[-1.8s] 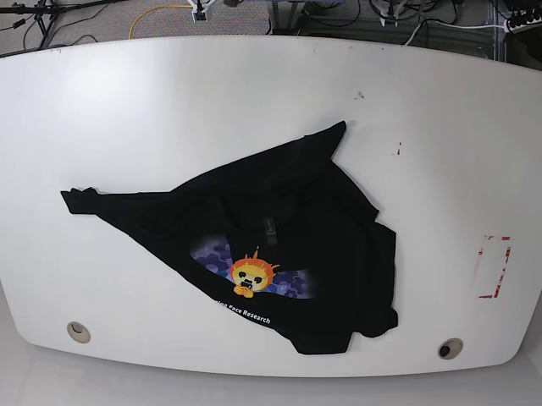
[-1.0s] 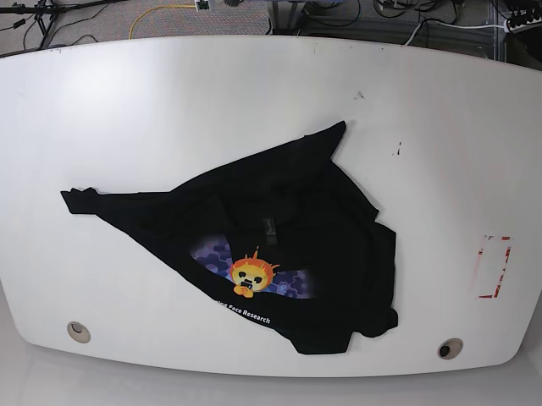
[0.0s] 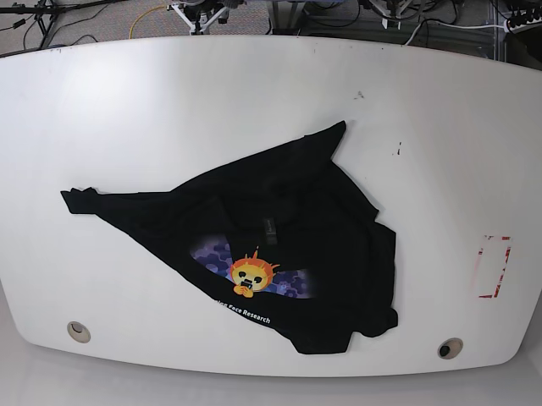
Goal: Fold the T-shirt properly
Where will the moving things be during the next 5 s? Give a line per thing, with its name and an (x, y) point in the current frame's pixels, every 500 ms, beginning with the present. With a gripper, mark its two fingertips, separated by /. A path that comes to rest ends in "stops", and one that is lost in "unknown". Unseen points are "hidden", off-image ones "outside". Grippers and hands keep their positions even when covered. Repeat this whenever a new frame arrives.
robot's left gripper: (390, 9)/(371, 8) outside outside outside outside (433, 17)/(407, 11) (435, 64)/(407, 58) (433, 92)/(390, 83) (421, 109)/(377, 99) stops
robot's right gripper: (221, 17)/(210, 17) (221, 2)/(210, 2) outside outside outside (186, 6)/(171, 8) (182, 55)/(166, 56) (190, 108)/(152, 112) (192, 171)/(149, 178) (220, 188)/(182, 204) (229, 195)/(193, 212)

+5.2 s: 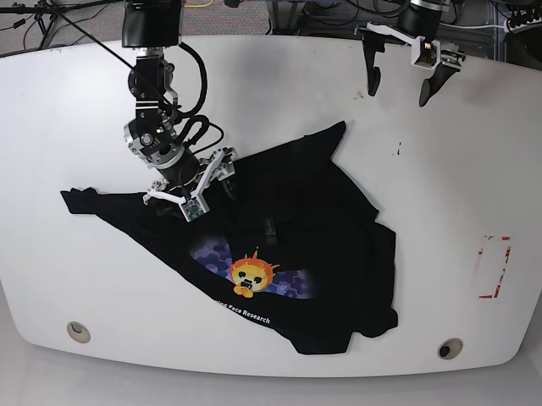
black printed T-shirt: (278, 240) (278, 240) (277, 241) (276, 242) (275, 242) (273, 242) (270, 241) (267, 241) (266, 242) (265, 242) (265, 233)
robot's left gripper: (420, 107)/(376, 98) (420, 107)/(376, 98) (420, 107)/(376, 98) (420, 107)/(376, 98) (417, 114)/(373, 105) (374, 137)/(332, 124) (355, 145)/(316, 131) (350, 155)/(313, 142) (325, 160)/(295, 148) (303, 153)/(301, 152) (348, 150)/(346, 150)
robot's right gripper: (231, 201)/(196, 217) (233, 208)/(198, 222) (227, 213)/(205, 222) (219, 218)/(213, 220) (208, 226)/(205, 227) (196, 270)/(193, 271) (195, 271)/(192, 272) (189, 279)/(186, 280) (188, 279)/(185, 280) (187, 279)/(185, 280) (154, 290)/(152, 291)

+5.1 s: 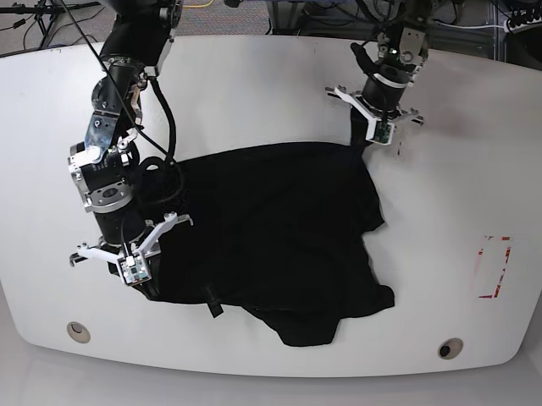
black printed T-shirt: (266, 229) (267, 210) (279, 233) (308, 270) (313, 281) (308, 286) (303, 290) (308, 244) (317, 207) (322, 186) (325, 176)
robot's left gripper: (362, 155)/(360, 154) (424, 167)/(421, 166) (481, 199)/(478, 199) (517, 278)/(514, 279) outside outside outside (538, 203)/(536, 203) (513, 127)/(510, 127) (520, 102)/(518, 102) (524, 96)/(522, 96)
robot's right gripper: (151, 295)/(148, 296) (148, 308)/(145, 309) (139, 340)/(136, 341) (118, 390)/(115, 390) outside outside (65, 348)/(62, 348) (82, 236)/(80, 236) (101, 169)/(99, 170) (114, 129)/(111, 129) (123, 106)/(121, 107)

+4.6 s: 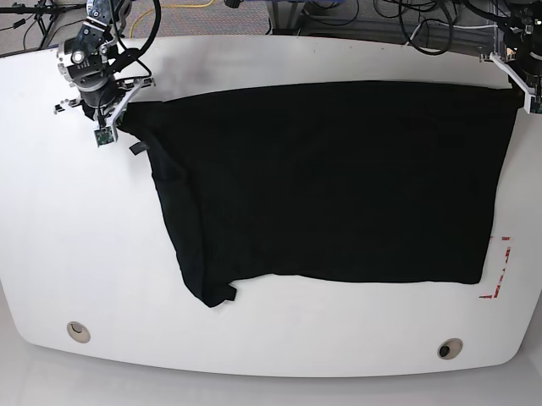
black printed T-shirt: (324, 182) (326, 174) (328, 168) (330, 166) (330, 166) (330, 166) (329, 166) (324, 166) (319, 167) stops
robot's left gripper: (522, 101)/(520, 101) (524, 95)/(522, 95) (536, 94)/(509, 89) (540, 95)/(512, 91) outside/(517, 96) outside/(517, 96) outside/(513, 97) (540, 103)/(510, 98) (538, 108)/(508, 103) (540, 117)/(510, 113) outside/(535, 146)
robot's right gripper: (114, 124)/(112, 125) (125, 104)/(120, 105) (154, 102)/(108, 110) (179, 147)/(130, 161) (204, 178)/(157, 194) (212, 190)/(168, 206) (194, 194)/(151, 211) (146, 214)/(103, 226) (134, 225)/(92, 235) (139, 232)/(96, 243) (166, 227)/(125, 234)

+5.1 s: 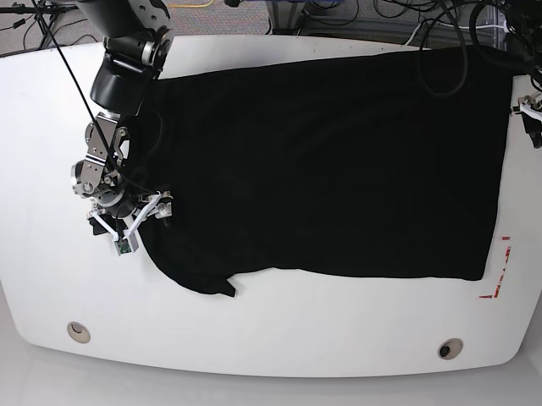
black printed T-shirt: (319, 167) (319, 167) (319, 167) (320, 167) (320, 167) (320, 166) (320, 166) (319, 166) (318, 165) (316, 158) (324, 202)
robot's left gripper: outside/(540, 152) outside outside outside/(524, 194) (532, 219)/(505, 223) (520, 228)/(486, 239) (502, 230)/(469, 241) (478, 240)/(453, 248) (456, 243)/(455, 243) (470, 237)/(469, 236) (511, 281)/(509, 281)
robot's right gripper: (169, 228)/(128, 235) (172, 227)/(133, 232) (176, 228)/(137, 232) (158, 230)/(157, 230) (158, 230)/(157, 230) (157, 228)/(155, 228) (157, 227)/(155, 227) (157, 227)/(155, 227) (155, 228)/(154, 228) (129, 231)/(127, 231) (106, 271)/(105, 272)

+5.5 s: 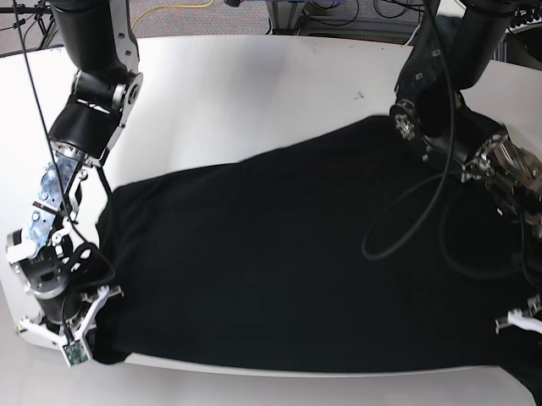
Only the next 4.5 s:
black printed T-shirt: (335, 258) (301, 330) (298, 353) (305, 308) (285, 247) (274, 213) (276, 197) (277, 185) (278, 172) (279, 162)
robot's left gripper: outside outside outside (528, 366)/(526, 366) (506, 259)/(504, 258) (497, 186)/(495, 186) (491, 151)/(489, 150) (488, 128)/(486, 127) (488, 113)/(487, 113) (504, 111)/(475, 98)
robot's right gripper: (84, 358)/(82, 359) outside outside (31, 315)/(29, 316) (72, 225)/(70, 225) (86, 193)/(84, 194) (96, 154)/(94, 155) (101, 127)/(99, 127) (102, 102)/(101, 102) (116, 82)/(84, 91)

